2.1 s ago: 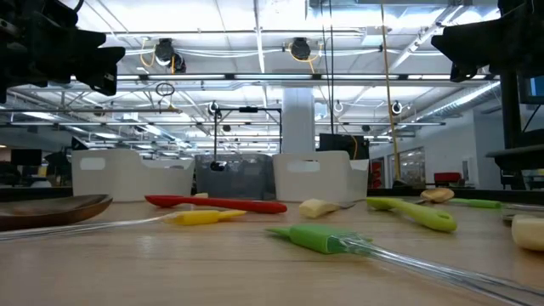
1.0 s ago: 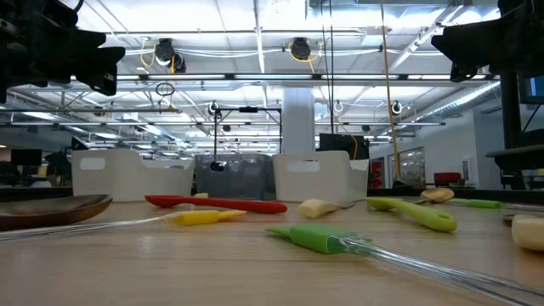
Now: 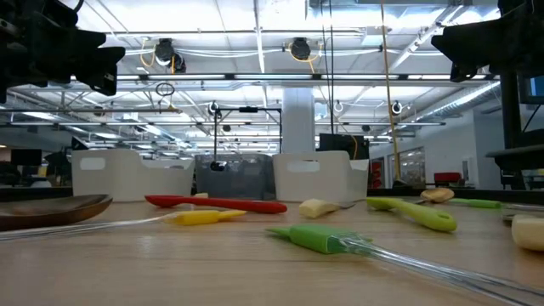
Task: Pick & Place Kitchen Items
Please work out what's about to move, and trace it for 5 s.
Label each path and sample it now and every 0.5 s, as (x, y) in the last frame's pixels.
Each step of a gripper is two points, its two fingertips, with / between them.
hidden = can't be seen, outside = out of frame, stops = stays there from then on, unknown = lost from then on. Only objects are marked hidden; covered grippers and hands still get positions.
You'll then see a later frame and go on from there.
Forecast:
robot's left gripper: (123, 51)/(103, 38) (123, 51)/(103, 38) (123, 51)/(103, 38) (123, 51)/(103, 38) (128, 53)/(111, 41) (131, 51)/(115, 39) (143, 58)/(135, 48) (142, 36)/(134, 22) (171, 33)/(166, 18) (200, 47)/(199, 34) (212, 50)/(208, 40)
robot's right gripper: (446, 46)/(435, 52) (446, 46)/(435, 52) (446, 46)/(435, 52) (446, 46)/(435, 52) (446, 46)/(435, 52) (446, 46)/(435, 52) (446, 46)/(435, 52) (446, 45)/(435, 51) (446, 20)/(437, 27) outside/(438, 2) outside/(419, 6)

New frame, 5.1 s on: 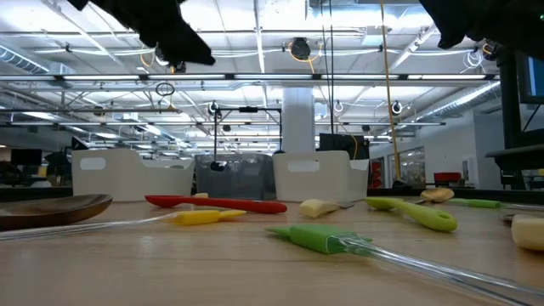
red plastic spoon: (216, 203) (216, 203) (216, 203) (217, 196) (220, 158) (224, 121) (205, 81) (182, 103) (161, 139) (145, 158) (133, 163)
robot's left gripper: (215, 63)/(210, 54) (232, 122)/(223, 117) (230, 181)/(215, 180) (220, 207)/(211, 209) (223, 196)/(221, 196) (235, 120)/(234, 119) (217, 79)/(218, 78) (196, 104)/(197, 104) (172, 143)/(173, 143) (159, 160)/(160, 160) (152, 164)/(153, 165)
robot's right gripper: outside/(416, 6) (406, 1)/(396, 10) (396, 15)/(390, 23) (391, 25)/(386, 32) stops

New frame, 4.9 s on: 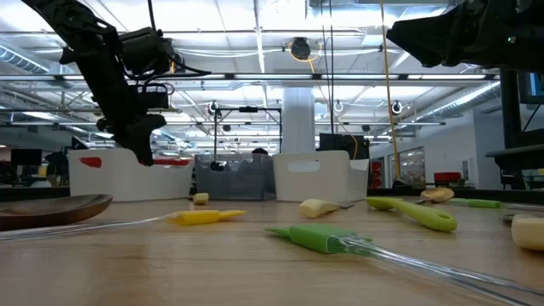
red plastic spoon: (133, 162) (132, 165) (124, 166) (122, 166) (126, 166) (130, 167) (123, 173) (122, 174) (117, 174) stops
robot's left gripper: (151, 164)/(152, 165) (151, 164)/(154, 165) (142, 165)/(145, 167) (140, 168)/(142, 170) (145, 164)/(145, 164) (147, 164)/(147, 164) (136, 178)/(136, 179) (144, 172)/(147, 176) (135, 180)/(137, 182) (175, 142)/(178, 143) (194, 124)/(196, 125)
robot's right gripper: (391, 23)/(386, 30) (391, 23)/(386, 30) (391, 23)/(386, 30) (391, 23)/(386, 30) (391, 23)/(386, 30) (391, 23)/(386, 30) (391, 23)/(386, 30) (391, 23)/(386, 30) (391, 23)/(386, 30) (380, 50)/(375, 57) (411, 138)/(401, 135)

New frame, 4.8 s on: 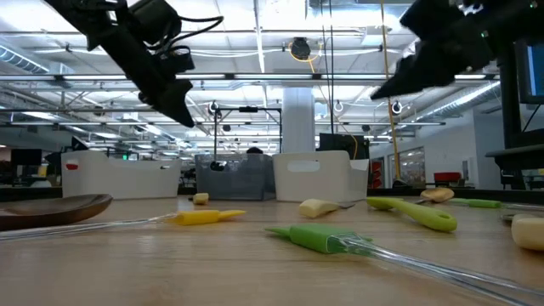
thin golden-brown spoon: (420, 201) (421, 201) (422, 201) (438, 197) (421, 175) (372, 144) (332, 129) (325, 120) (319, 115) (317, 116) (314, 111)
robot's left gripper: (192, 125)/(195, 126) (197, 121)/(200, 121) (198, 119)/(201, 120) (198, 120)/(201, 121) (208, 116)/(210, 115) (231, 82)/(232, 79) (236, 69)/(237, 61) (242, 52)/(242, 44) (263, 66)/(263, 59) (274, 71)/(275, 66) (277, 64)/(278, 60)
robot's right gripper: (384, 95)/(378, 97) (419, 171)/(411, 167) (430, 199)/(420, 194) (431, 200)/(429, 200) (409, 165)/(409, 165) (362, 132)/(361, 132) (326, 119)/(326, 118) (318, 110)/(318, 110) (310, 104)/(310, 104) (306, 103)/(306, 104) (302, 95)/(302, 95)

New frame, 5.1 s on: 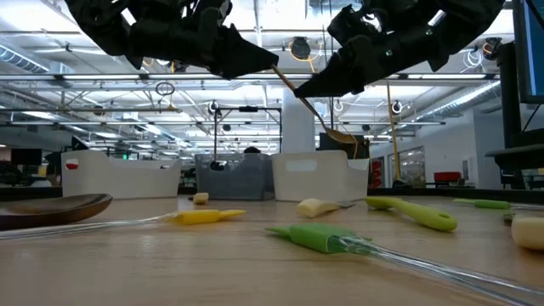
thin golden-brown spoon: (314, 110) (309, 104) (298, 111) (252, 96) (196, 98) (177, 118) (151, 128) (136, 149) hidden hidden hidden
robot's left gripper: (278, 62)/(278, 58) (282, 52)/(282, 52) (276, 62)/(276, 62) (239, 41)/(239, 41) (192, 54)/(192, 54) (174, 77)/(175, 77) (152, 73)/(153, 73) (137, 113)/(138, 114) (134, 135)/(138, 136) (133, 135)/(142, 136) (151, 124)/(159, 122)

